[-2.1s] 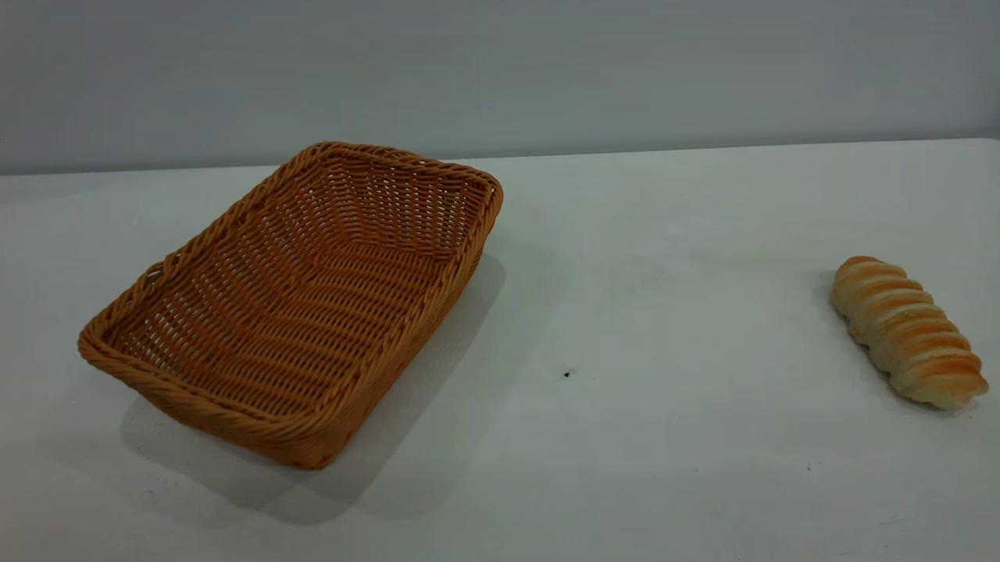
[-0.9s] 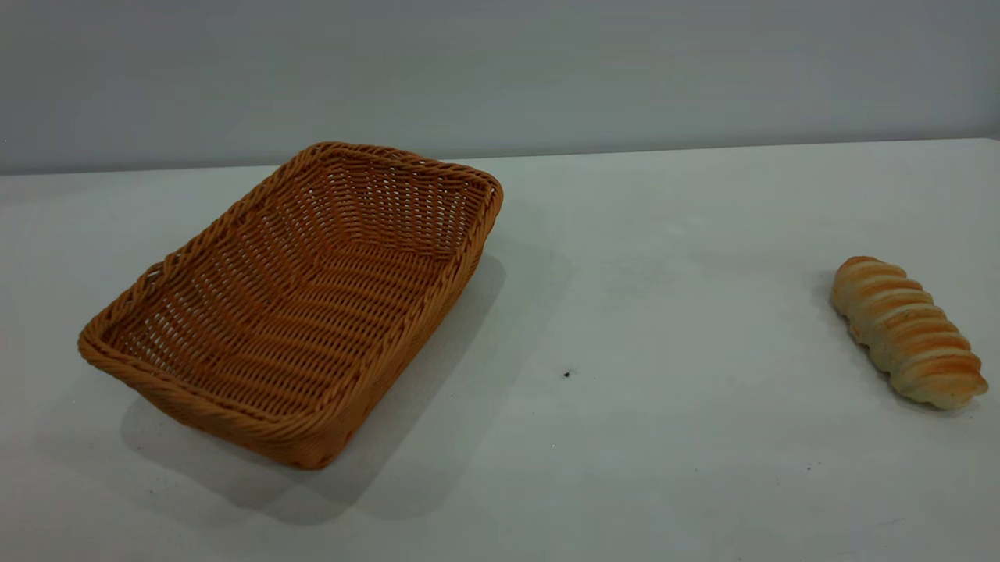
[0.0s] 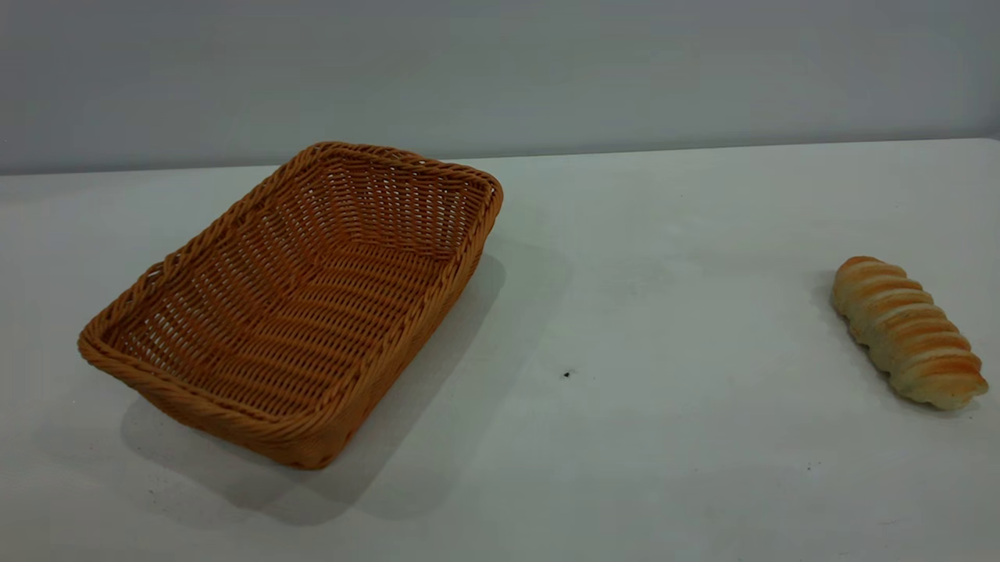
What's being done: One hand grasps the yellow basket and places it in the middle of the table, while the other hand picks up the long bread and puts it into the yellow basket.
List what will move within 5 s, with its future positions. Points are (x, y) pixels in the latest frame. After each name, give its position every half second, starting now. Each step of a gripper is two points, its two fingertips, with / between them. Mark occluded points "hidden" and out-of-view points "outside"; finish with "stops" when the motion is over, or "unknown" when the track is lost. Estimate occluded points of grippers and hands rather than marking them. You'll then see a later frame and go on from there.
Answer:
brown wicker basket: (297, 301) (297, 301) (297, 301) (297, 301) (297, 301) (297, 301) (297, 301) (297, 301) (356, 283) (373, 285) (402, 295)
robot's left gripper: outside outside outside outside outside/(36, 235) (31, 361)/(121, 300) (109, 381)/(183, 321) (144, 400)/(212, 344) (197, 371)/(209, 360) (207, 299)/(219, 288) (207, 312)/(222, 306)

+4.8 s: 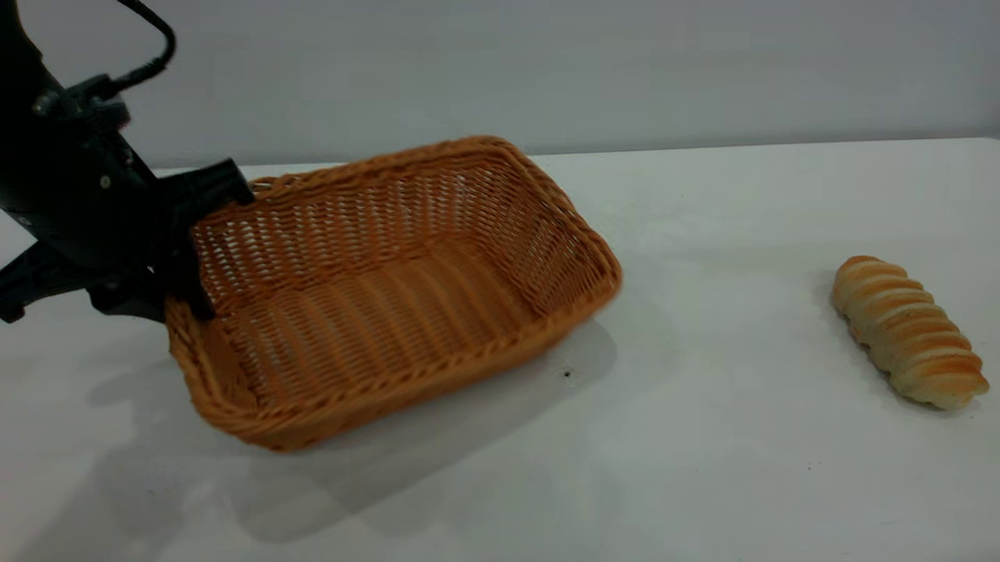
brown wicker basket: (383, 287) (431, 307) (483, 334) (493, 335) stops
robot's left gripper: (190, 311)/(205, 304) (232, 301)/(247, 298) (287, 309)/(301, 308) (304, 302)/(321, 302) (269, 311)/(342, 307) (213, 187)/(289, 189) (115, 72)/(203, 82) outside outside outside outside
robot's right gripper: outside outside outside outside outside outside (909, 266)/(992, 250) (908, 304)/(982, 292) (878, 336)/(946, 329) (895, 355)/(942, 351) (926, 350)/(932, 350)

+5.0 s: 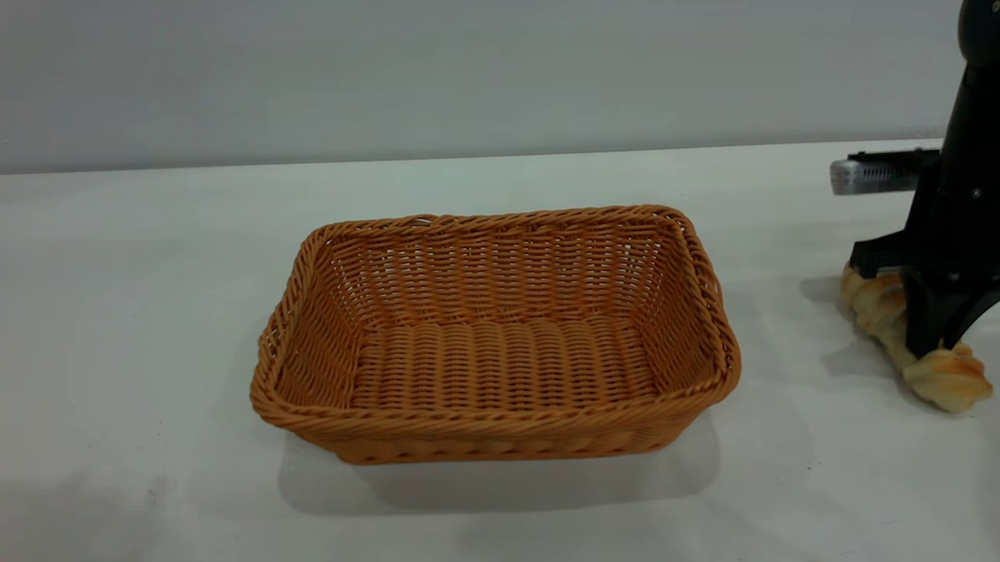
long ridged bread: (914, 336) (915, 201) (712, 193) (582, 237) (577, 325) (575, 353) stops
robot's right gripper: (928, 345)/(933, 345) (940, 211)/(945, 211) (728, 203)/(732, 202) (606, 256)/(611, 255) (585, 295)/(628, 277) (580, 229)/(628, 210) (684, 45)/(743, 19) outside outside outside outside

